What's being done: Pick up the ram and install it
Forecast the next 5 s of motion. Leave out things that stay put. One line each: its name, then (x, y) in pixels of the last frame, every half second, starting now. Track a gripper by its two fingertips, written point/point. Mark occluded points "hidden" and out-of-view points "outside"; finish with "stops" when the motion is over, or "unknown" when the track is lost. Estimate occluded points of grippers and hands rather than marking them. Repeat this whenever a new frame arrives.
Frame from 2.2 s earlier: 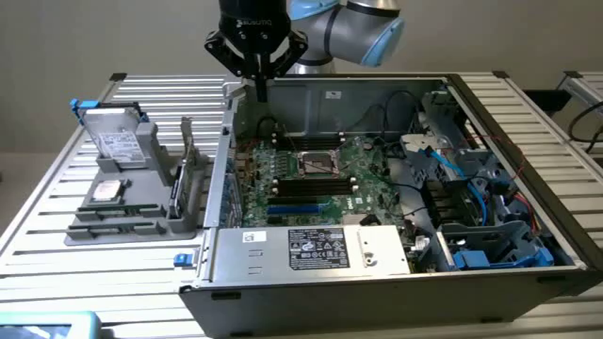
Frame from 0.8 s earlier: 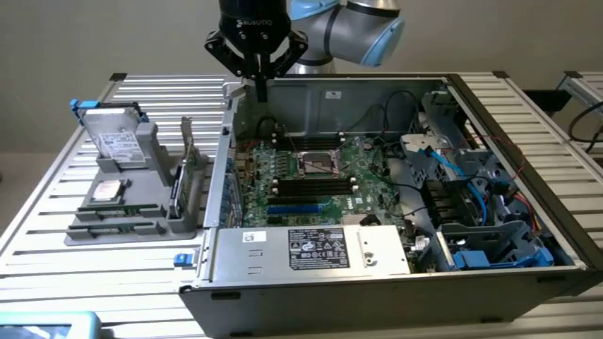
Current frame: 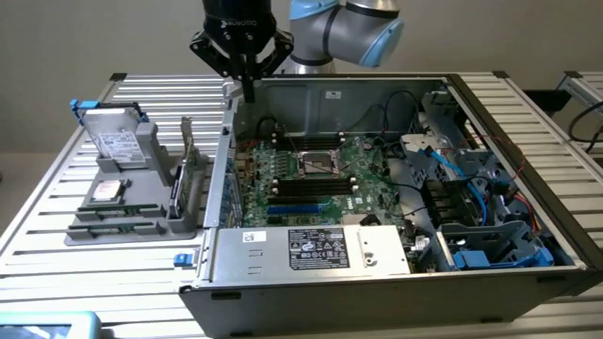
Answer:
gripper: (249, 100)/(248, 100) (233, 100)/(233, 100) (217, 102)/(217, 102) (203, 106)/(202, 106) (191, 111)/(191, 111) (178, 114)/(177, 114) (166, 120)/(165, 120) (156, 128)/(155, 128) (148, 136)/(147, 136) (136, 141)/(136, 141) (131, 147)/(131, 147)

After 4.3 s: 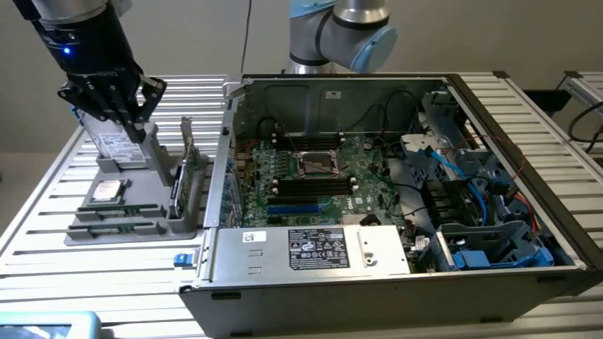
gripper: (141, 139)/(140, 139) (133, 144)/(132, 144) (128, 150)/(128, 150) (123, 155)/(122, 155) (121, 160)/(121, 160) stops

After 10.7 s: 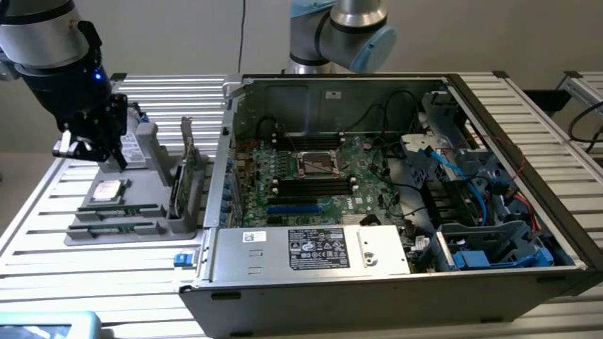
gripper: (119, 168)/(118, 168) (119, 168)/(119, 168) (119, 168)/(119, 169) (119, 169)/(119, 169) (119, 169)/(119, 169) (119, 169)/(119, 170) (119, 165)/(115, 175) (115, 164)/(109, 180) (113, 169)/(107, 185) (114, 174)/(108, 190) (113, 180)/(106, 196)

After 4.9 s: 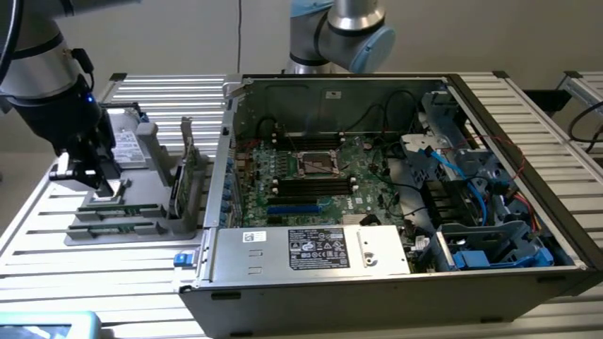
gripper: (113, 179)/(106, 195) (112, 183)/(106, 200) (114, 188)/(108, 204) (115, 193)/(109, 209) (116, 198)/(110, 215) (117, 203)/(112, 219) (119, 207)/(114, 223) (120, 212)/(115, 228) (122, 215)/(117, 232) stops

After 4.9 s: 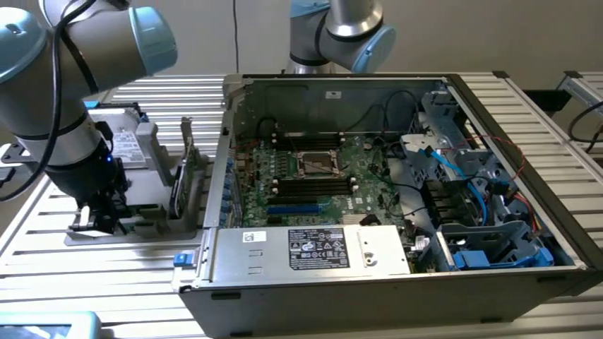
green RAM stick: (115, 229) (115, 229) (115, 229) (115, 229) (111, 224) (106, 217) (98, 207) (92, 199) (94, 189) (98, 179) (101, 170)
gripper: (124, 219)/(119, 235) (124, 219)/(119, 236) (125, 220)/(120, 236) (123, 226)/(122, 231) (120, 223)/(119, 225) (114, 215)/(114, 217) (108, 207)/(108, 209) (103, 198)/(102, 200) (106, 188)/(105, 190) (111, 178)/(110, 180) (116, 167)/(115, 169)

